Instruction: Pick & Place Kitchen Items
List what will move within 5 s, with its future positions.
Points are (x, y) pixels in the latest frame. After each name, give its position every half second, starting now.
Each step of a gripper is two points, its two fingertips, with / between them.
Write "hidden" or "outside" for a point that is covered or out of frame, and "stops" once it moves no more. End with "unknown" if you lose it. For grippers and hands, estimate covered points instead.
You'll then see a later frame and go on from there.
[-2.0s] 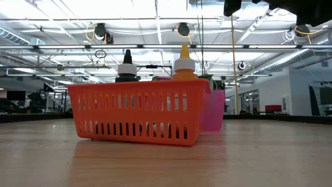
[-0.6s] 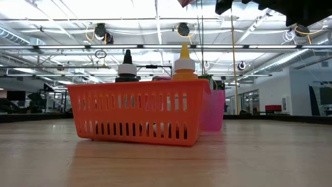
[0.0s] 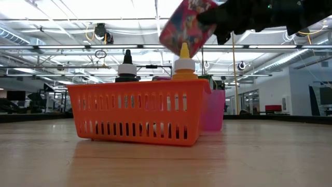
red patterned box: (189, 26) (189, 51) (189, 76) (189, 88) (190, 92) (191, 96) stops
robot's left gripper: outside outside outside outside outside outside (105, 14)/(109, 4) outside outside outside outside
robot's right gripper: (198, 15)/(195, 21) (195, 38)/(194, 42) (192, 73)/(191, 74) (192, 82)/(191, 82) (192, 82)/(191, 82) (194, 78)/(192, 77) (200, 33)/(198, 36) (202, 31)/(200, 33) (203, 32)/(200, 35) stops

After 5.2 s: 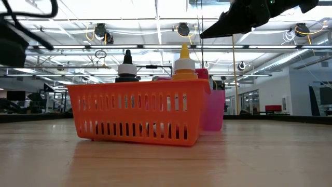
small dark bottle with white cap: hidden hidden (9, 112) (20, 102) (64, 59) (110, 56) (117, 60) (118, 68) (120, 79) (122, 82) hidden
robot's left gripper: outside outside outside (15, 110)/(19, 110) (65, 71)/(69, 69) (114, 63)/(117, 61) (120, 64)/(124, 62) (120, 72)/(124, 70) (121, 87)/(125, 86) (124, 91)/(130, 90) (122, 93)/(132, 91)

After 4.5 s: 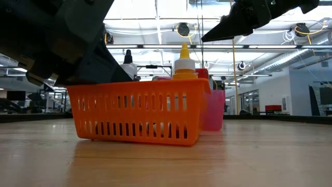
robot's left gripper: (124, 91)/(130, 90) (122, 93)/(132, 91) (119, 60)/(129, 55) (55, 19)/outside outside outside outside outside outside outside outside

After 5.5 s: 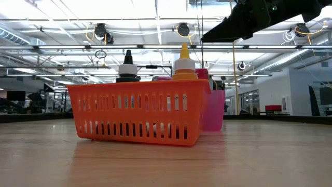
small red bottle with yellow cap: hidden hidden (55, 59) (94, 48) (144, 34) (155, 30) (159, 26) (159, 97) (161, 115) stops
robot's left gripper: outside outside (20, 73)/(19, 73) (129, 51)/(129, 50) (155, 41)/(155, 38) (157, 40)/(158, 34) (162, 35)/(163, 29) (162, 39)/(165, 25) (160, 43)/(165, 29) (122, 10)/(125, 3) (87, 24)/(85, 15)
robot's right gripper: (204, 37)/(202, 40) (204, 37)/(202, 40) (204, 38)/(203, 41) (204, 38)/(203, 41) (204, 38)/(202, 41) (204, 38)/(203, 41) (204, 38)/(203, 41) (204, 38)/(203, 41) (204, 35)/(202, 39) (222, 31)/(221, 34) (253, 29)/(248, 36)

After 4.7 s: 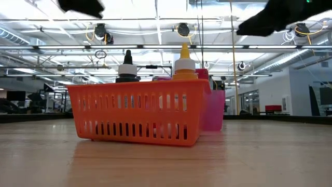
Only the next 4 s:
robot's left gripper: (105, 15)/(106, 8) (80, 31)/(78, 21) (71, 36)/(65, 27) (67, 55)/(58, 46) stops
robot's right gripper: (237, 27)/(235, 32) (259, 26)/(254, 34) (273, 29)/(264, 39) (269, 47)/(258, 55) stops

